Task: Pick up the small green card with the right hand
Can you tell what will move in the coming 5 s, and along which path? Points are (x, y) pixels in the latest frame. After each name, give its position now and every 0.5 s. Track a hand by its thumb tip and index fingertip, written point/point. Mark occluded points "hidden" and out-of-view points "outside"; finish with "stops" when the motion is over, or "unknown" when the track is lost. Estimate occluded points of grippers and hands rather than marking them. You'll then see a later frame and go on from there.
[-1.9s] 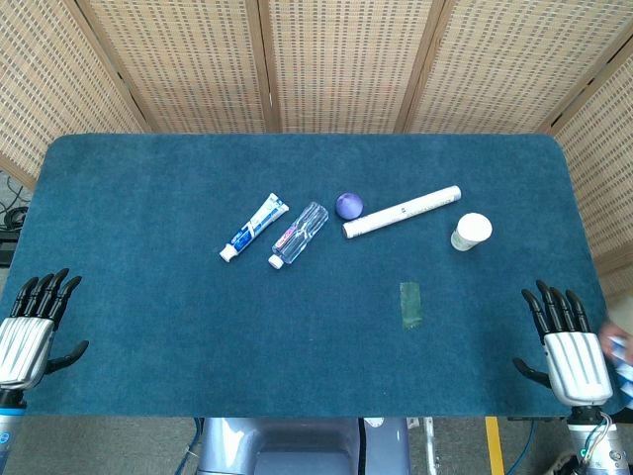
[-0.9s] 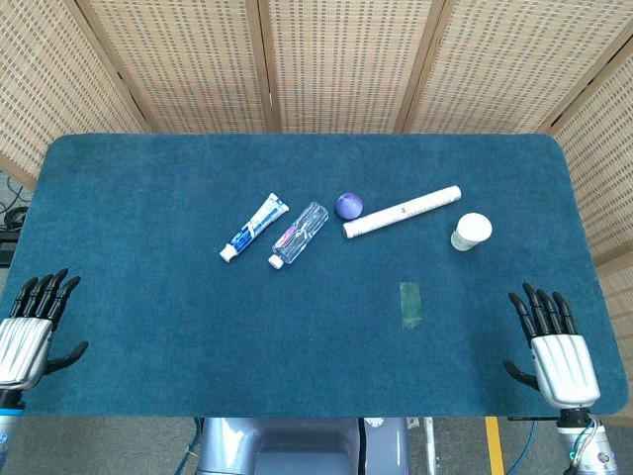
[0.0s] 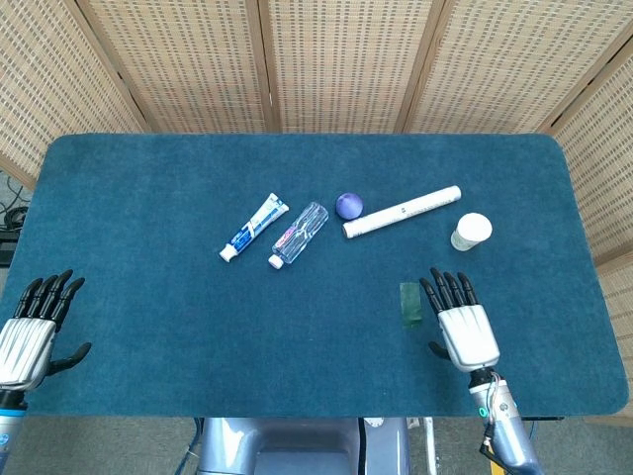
left robot hand: (90, 344)/(84, 278) (92, 344)/(86, 280) (92, 344)/(87, 279) (93, 344)/(88, 279) (94, 344)/(90, 280) (96, 345)/(93, 281) (97, 345)/(94, 281) (98, 346)/(95, 282) (98, 346)/(96, 282) stops
right robot hand: (430, 343)/(421, 279) (415, 340)/(405, 278) (414, 334)/(408, 275) (413, 332)/(408, 274) (413, 330)/(408, 273) (413, 328)/(408, 272) (412, 325)/(408, 271) (412, 321)/(408, 272) (419, 319)/(411, 268) (430, 319)/(424, 272) (433, 327)/(431, 281)

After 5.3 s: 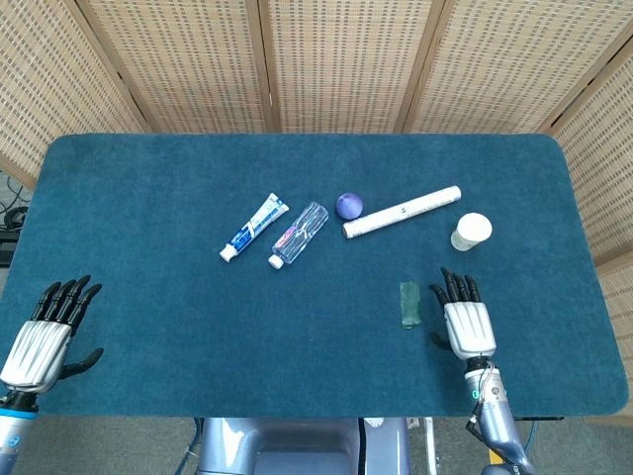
right robot hand: (431, 334)/(430, 286) (424, 338)/(422, 287) (417, 335)/(415, 284) (414, 333)/(413, 282) (412, 332)/(409, 285) (409, 327)/(406, 278) (407, 323)/(404, 274) (407, 323)/(407, 284) (408, 322)/(409, 296) (408, 319)/(409, 302) (409, 317)/(409, 305)

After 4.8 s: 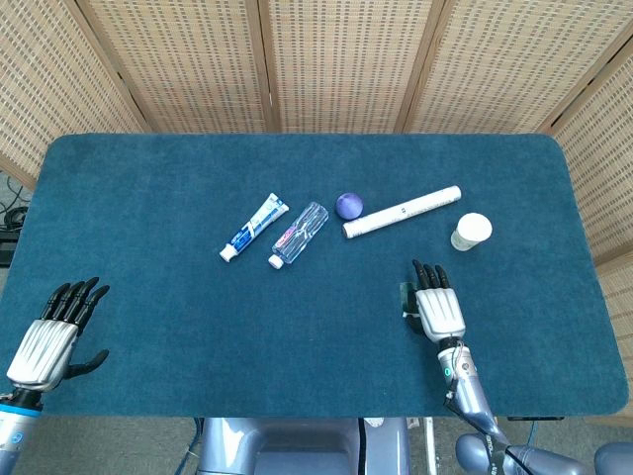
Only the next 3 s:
small green card: (410, 300) (410, 300) (409, 300) (408, 297) (401, 280) (411, 259) (453, 296)
right robot hand: (408, 318)/(409, 304) (409, 317)/(409, 306) (409, 316)/(409, 306) (405, 308)/(405, 299) (398, 286)/(399, 278) (408, 264)/(409, 256) (449, 295)/(454, 243)

